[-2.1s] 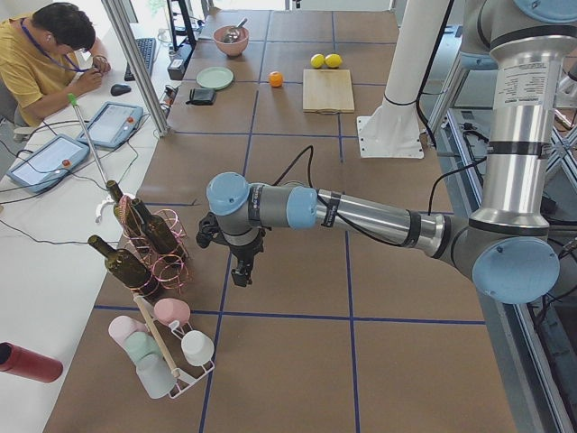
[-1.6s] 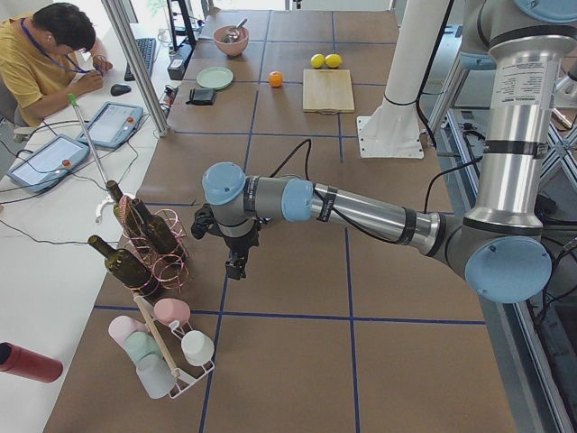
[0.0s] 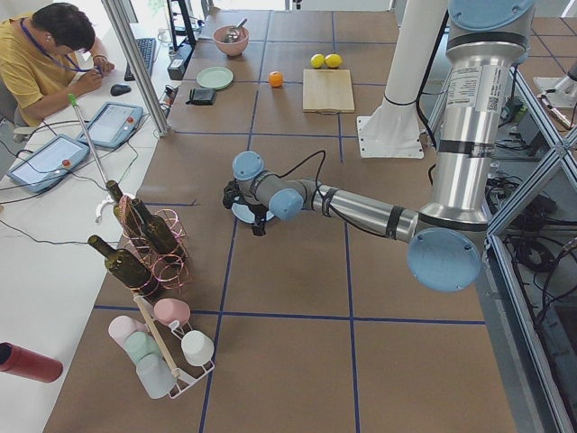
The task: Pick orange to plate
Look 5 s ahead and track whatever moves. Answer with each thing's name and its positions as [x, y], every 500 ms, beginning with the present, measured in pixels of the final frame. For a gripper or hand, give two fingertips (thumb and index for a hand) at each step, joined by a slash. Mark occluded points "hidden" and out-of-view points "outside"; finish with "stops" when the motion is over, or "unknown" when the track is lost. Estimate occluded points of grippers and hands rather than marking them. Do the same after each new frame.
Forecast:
light blue plate: [252, 207] [252, 207] [255, 207] [263, 205] [266, 185] [265, 152] [270, 142] [276, 135] [280, 131] stops
robot's left gripper: [259, 234]/[265, 212] [259, 231]/[264, 210] [261, 231]/[266, 212] [264, 225]/[265, 220] [258, 206]/[258, 205] [266, 165]/[266, 165] [283, 148]/[283, 148] [283, 146]/[283, 146] [282, 147]/[282, 136] [283, 149]/[283, 133] [282, 152]/[282, 136]
robot's right gripper: [301, 11]/[297, 4] [300, 11]/[296, 4] [300, 11]/[297, 4] [299, 11]/[297, 5] [300, 12]/[298, 7] [301, 12]/[299, 8] [302, 12]/[299, 9] [302, 12]/[299, 9] [301, 16]/[297, 13] [296, 33]/[292, 29] [287, 56]/[285, 48]

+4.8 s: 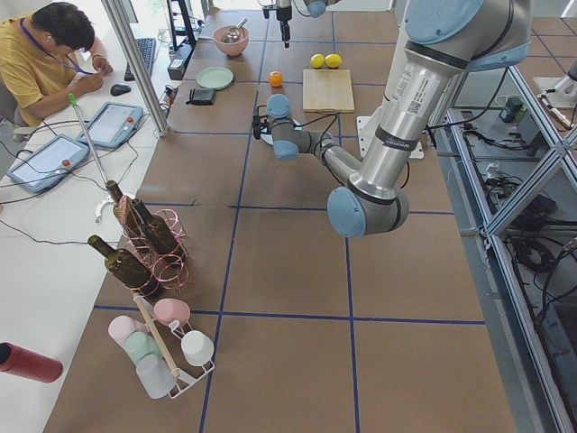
robot's right gripper: [289, 49]/[287, 42] [281, 66]/[281, 58] [280, 75]/[280, 66] [280, 80]/[280, 71] [279, 83]/[279, 73] [277, 87]/[277, 78] [277, 87]/[278, 80] [275, 95]/[279, 88] [276, 117]/[283, 110] [280, 128]/[287, 121] [277, 133]/[284, 125]

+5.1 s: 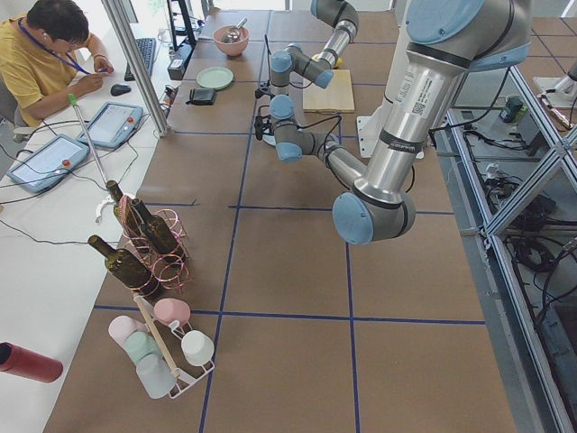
hand on the right: [97, 67]/[104, 72] [97, 67]/[104, 72] [97, 67]/[104, 72] [97, 66]/[103, 72] [96, 66]/[103, 71] [96, 66]/[103, 71] [96, 65]/[103, 71] [96, 65]/[103, 70] [96, 65]/[103, 70] [82, 59]/[89, 63] [65, 51]/[71, 55]
robot's left gripper: [284, 151]/[284, 134] [284, 151]/[284, 134] [285, 152]/[285, 134] [284, 150]/[284, 132] [272, 162]/[274, 144] [252, 201]/[260, 183] [220, 244]/[234, 225] [226, 266]/[238, 242] [237, 275]/[248, 246] [242, 272]/[252, 243] [242, 280]/[252, 250]
robot's right gripper: [277, 133]/[284, 125] [275, 134]/[283, 125] [276, 121]/[285, 112] [279, 82]/[288, 76] [283, 54]/[287, 47] [283, 32]/[285, 25] [284, 19]/[284, 12] [284, 14]/[283, 8] [287, 17]/[285, 10] stops

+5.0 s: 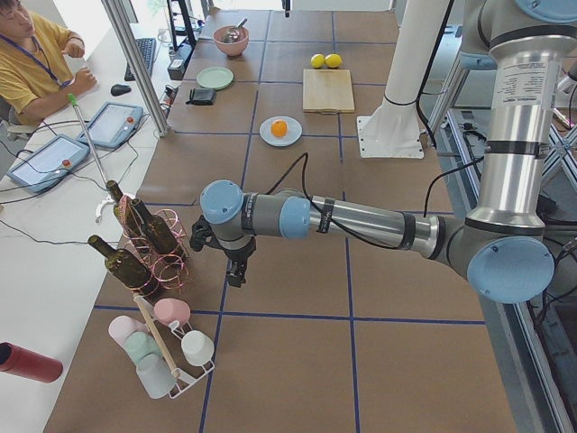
hand on the left: [87, 69]/[93, 75] [80, 75]/[85, 81] [74, 81]/[78, 87] [67, 87]/[70, 93] [66, 89]/[69, 96] [66, 91]/[69, 98] [66, 93]/[69, 100] [67, 94]/[70, 101] [68, 94]/[73, 103] stops
robot's left gripper: [242, 279]/[252, 249] [250, 301]/[259, 270] [257, 305]/[264, 274] [259, 305]/[263, 273] [259, 305]/[263, 273] [257, 305]/[261, 273] [254, 302]/[259, 270] [252, 310]/[256, 278] [248, 309]/[253, 277] stops

